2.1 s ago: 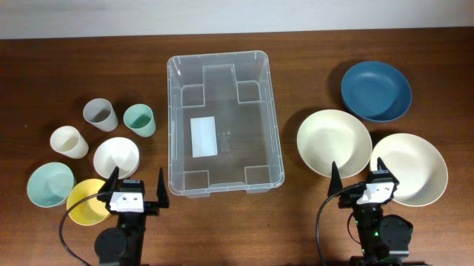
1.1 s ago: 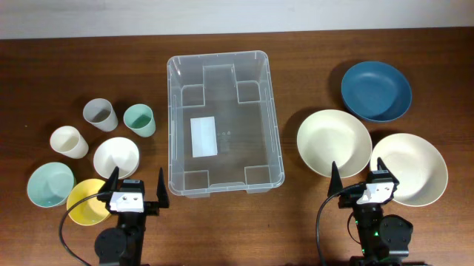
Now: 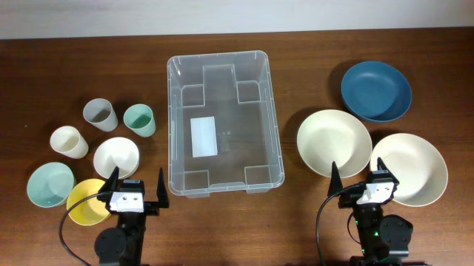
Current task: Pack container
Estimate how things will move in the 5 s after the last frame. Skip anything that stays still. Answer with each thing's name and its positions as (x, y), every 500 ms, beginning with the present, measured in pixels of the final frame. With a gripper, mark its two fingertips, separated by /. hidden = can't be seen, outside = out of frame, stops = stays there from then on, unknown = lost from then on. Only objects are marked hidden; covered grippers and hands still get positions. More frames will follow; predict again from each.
robot's left gripper: (119, 168)/(160, 169) (119, 168)/(160, 169) (119, 168)/(160, 169) (118, 171)/(159, 170) (104, 165)/(148, 161) (104, 164)/(147, 157) stops
robot's right gripper: (335, 163)/(374, 160) (334, 163)/(374, 160) (335, 163)/(374, 160) (334, 164)/(373, 162) (342, 130)/(382, 130) (360, 122)/(392, 121) (353, 129)/(380, 130) (351, 131)/(378, 132) (344, 132)/(370, 130) (346, 135)/(367, 133) (354, 135)/(358, 135)

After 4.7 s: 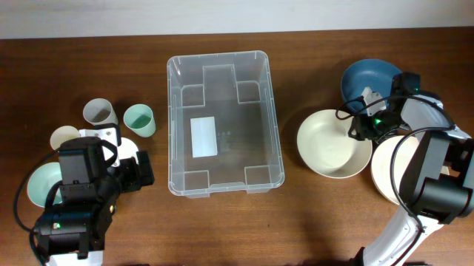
large cream bowl: (334, 143) (330, 138) (324, 135) (280, 115) (235, 95) (227, 106) (228, 118) stops
large blue bowl: (376, 89) (376, 89) (376, 89) (376, 89) (376, 89) (376, 89) (376, 89) (376, 89) (376, 89) (376, 89) (374, 74)
robot's left gripper: (104, 164)/(147, 157) (104, 164)/(147, 157) (104, 164)/(147, 157) (104, 164)/(147, 157) (97, 156)/(142, 149) stops
robot's right gripper: (349, 135)/(364, 134) (353, 134)/(354, 134) (349, 133)/(349, 133) (344, 60)/(344, 60) (259, 64)/(259, 64) (249, 95)/(251, 94) (240, 92)/(256, 81) (328, 43)/(367, 37) (339, 88)/(372, 87) (336, 100)/(367, 98) (346, 99)/(357, 98)

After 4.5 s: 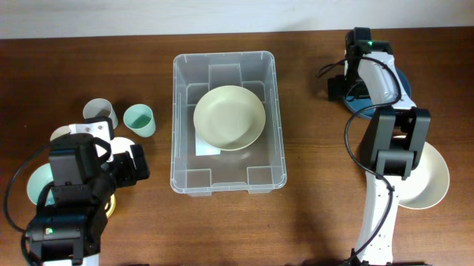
large blue bowl: (376, 89) (374, 74) (372, 59) (353, 27) (275, 71) (229, 101) (231, 110) stops
large cream bowl: (410, 171) (410, 171) (410, 171) (410, 171) (410, 171) (410, 171) (410, 171) (410, 171) (410, 171) (413, 172) (409, 153)
robot's left gripper: (96, 156)/(141, 148) (96, 156)/(141, 148) (96, 156)/(141, 148) (96, 156)/(141, 148) (93, 156)/(138, 148) (70, 146)/(117, 132) stops
robot's right gripper: (336, 100)/(367, 98) (346, 99)/(357, 98) (353, 98)/(354, 98) (303, 38)/(303, 38) (222, 109)/(222, 109) (223, 137)/(225, 127) (254, 72)/(268, 64) (401, 86)/(419, 94) (374, 136)/(393, 146) (375, 151)/(388, 157) (383, 155)/(383, 155)

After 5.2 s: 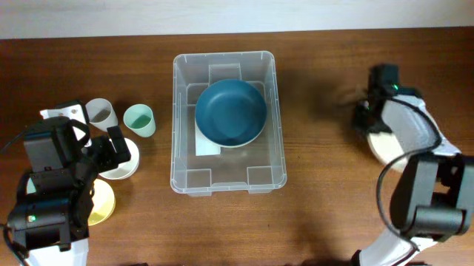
large cream bowl: (406, 140) (333, 128) (260, 116) (232, 111) stops
cream cup: hidden hidden hidden hidden hidden hidden hidden (69, 142) (69, 141) (67, 138) (78, 86)
robot's left gripper: (71, 145)/(117, 132) (71, 145)/(117, 132) (71, 146)/(117, 132) (71, 146)/(118, 133) (90, 127)/(131, 116) (111, 120)/(148, 115) (64, 129)/(103, 112) (33, 172)/(63, 144) (42, 155)/(64, 137) (61, 149)/(62, 149) (70, 95)/(71, 95)
robot's right gripper: (369, 132)/(369, 132) (242, 96)/(242, 96) (215, 132)/(217, 126) (264, 67)/(279, 58) (411, 101)/(428, 111) (361, 134)/(376, 142) stops

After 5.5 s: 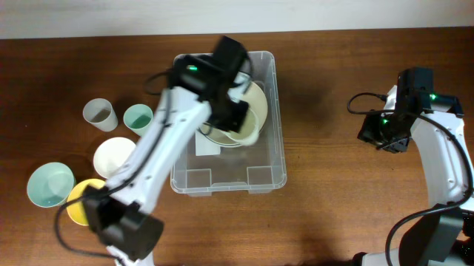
cream cup: (241, 126) (257, 151) (255, 160) stops
grey cup: (100, 115) (100, 115) (100, 115) (100, 115) (100, 115) hidden hidden (100, 115) (100, 115) (99, 112) (159, 129)
robot's left gripper: (230, 124)/(231, 124) (247, 148)/(248, 148) (239, 146)/(256, 152) (237, 110)/(256, 119) (234, 102)/(252, 110) (233, 109)/(252, 118) (121, 65)/(154, 65) (67, 124)/(93, 110) (87, 123)/(96, 119) (89, 118)/(89, 118) (189, 90)/(189, 90)

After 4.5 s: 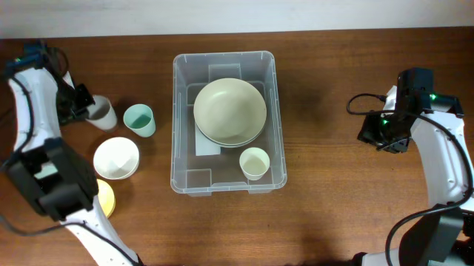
grey cup: (99, 112) (159, 129) (218, 145) (253, 157) (253, 162) stops
green cup: (139, 120) (139, 120) (139, 120) (139, 120) (139, 120) (139, 120) (132, 112) (230, 101) (262, 143) (255, 153) (253, 159)
robot's left gripper: (89, 118)/(89, 118) (189, 90)/(189, 90) (242, 141)/(242, 141) (231, 144)/(250, 151) (108, 103)/(153, 94) (101, 124)/(136, 112) (123, 118)/(124, 118) (235, 104)/(235, 104) (250, 142)/(251, 143) (242, 147)/(245, 148) (149, 116)/(192, 111)

